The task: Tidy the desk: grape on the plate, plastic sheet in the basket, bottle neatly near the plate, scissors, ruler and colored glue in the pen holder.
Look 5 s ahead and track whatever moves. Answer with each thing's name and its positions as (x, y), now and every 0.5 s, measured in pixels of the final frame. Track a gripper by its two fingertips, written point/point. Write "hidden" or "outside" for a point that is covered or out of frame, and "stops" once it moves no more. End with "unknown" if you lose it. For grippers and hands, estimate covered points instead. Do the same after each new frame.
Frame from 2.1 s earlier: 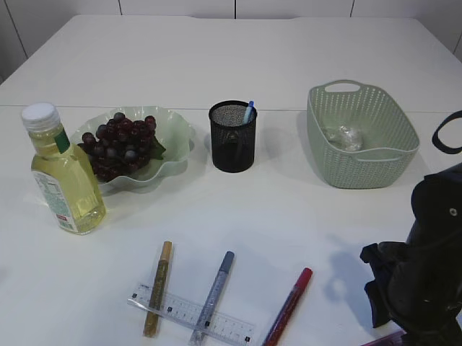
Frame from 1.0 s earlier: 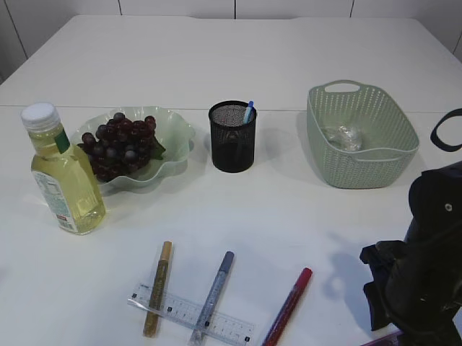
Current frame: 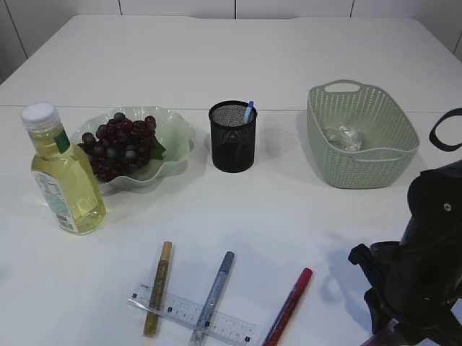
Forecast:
pink scissors: (395, 329) (392, 328) (389, 327) (390, 323) (389, 319) (382, 298) (368, 255) (353, 214) (334, 177) (312, 133) (288, 98)
robot's right gripper: (381, 338)/outside (381, 342)/outside (382, 336)/(400, 339) (389, 334)/(407, 334) (391, 335)/(407, 332) (379, 322)/(393, 318) (371, 303)/(386, 298) (351, 230)/(365, 226) (329, 192)/(342, 188) (308, 151)/(321, 147) (283, 114)/(295, 110)

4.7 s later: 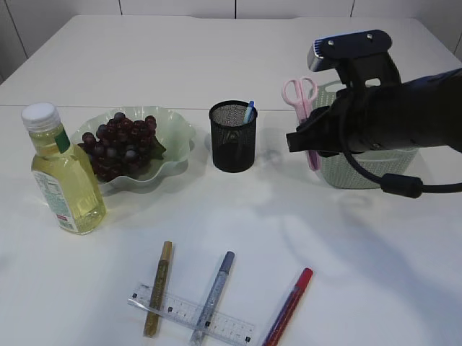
pink scissors: (305, 118) (278, 87) (248, 49) (229, 52) (225, 69) (224, 78) (225, 79) (226, 78) (229, 76) (229, 94) (228, 119)
robot's right gripper: (299, 136)/(311, 131) (272, 107)/(284, 102) (241, 70)/(253, 66) (223, 68)/(234, 64) (219, 90)/(229, 86) (220, 88)/(230, 83) (221, 89)/(231, 84) (222, 88)/(232, 84) (225, 87)/(235, 83) stops

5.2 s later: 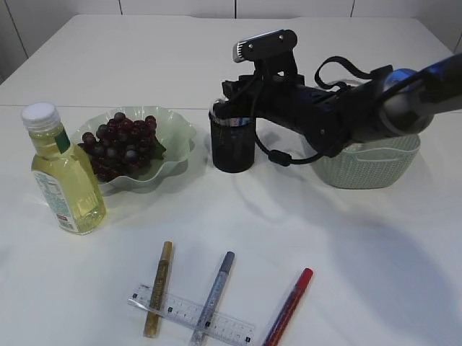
robot's right gripper: (225, 89)/(239, 84) (237, 73)/(253, 68) (253, 97)/(271, 92) (205, 171)/(231, 156) (164, 223)/(186, 195) (160, 314)/(179, 270) (154, 325)/(173, 283) (156, 332)/(174, 290) (160, 332)/(177, 291) (165, 336)/(182, 294) (172, 330)/(182, 304)

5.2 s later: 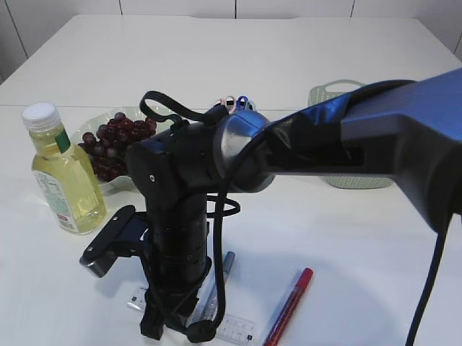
clear plastic ruler: (191, 315) (189, 312) (198, 315) (177, 293) (169, 273) (157, 223) (161, 187) (180, 134) (199, 88) (212, 53) (217, 57)
robot's right gripper: (173, 329)/(182, 306) (173, 326)/(183, 304) (177, 328)/(188, 306) (153, 299)/(166, 279) (144, 286)/(160, 266) (131, 223)/(149, 205) (138, 191)/(155, 171) (175, 139)/(192, 123) (195, 55)/(214, 43) (199, 44)/(218, 34) (207, 39)/(224, 31)

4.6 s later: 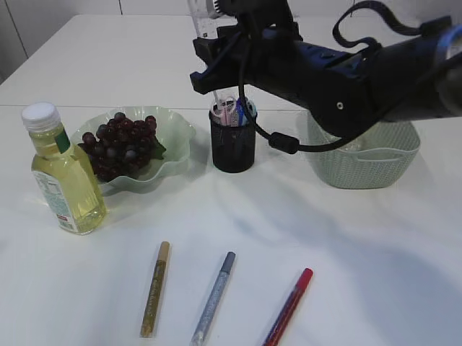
clear plastic ruler: (214, 49) (217, 59) (221, 68) (223, 74) (224, 74) (224, 74) (225, 74) (223, 103) (222, 120) stops
robot's right gripper: (200, 46)/(218, 36) (208, 40)/(226, 32) (213, 66)/(229, 59) (214, 66)/(230, 59) (214, 66)/(231, 59) (214, 66)/(231, 59) (214, 66)/(231, 59) (212, 67)/(233, 60) (208, 63)/(232, 57) (210, 52)/(235, 46) outside

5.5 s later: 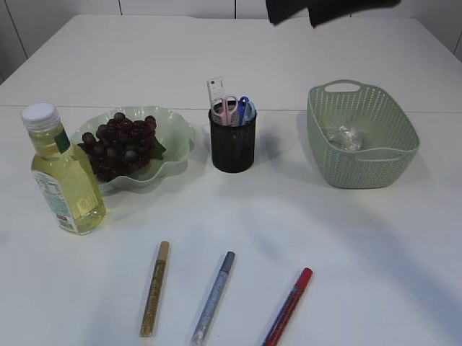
robot's right gripper: (271, 5)/(307, 8) (291, 92)/(332, 101) (313, 176)/(355, 184) (316, 241)/(358, 255) (289, 265)/(326, 280) (270, 285)/(304, 299) (286, 298)/(321, 310) (288, 301)/(323, 314) (278, 305)/(313, 317) (275, 302)/(309, 315) (274, 299)/(302, 310)

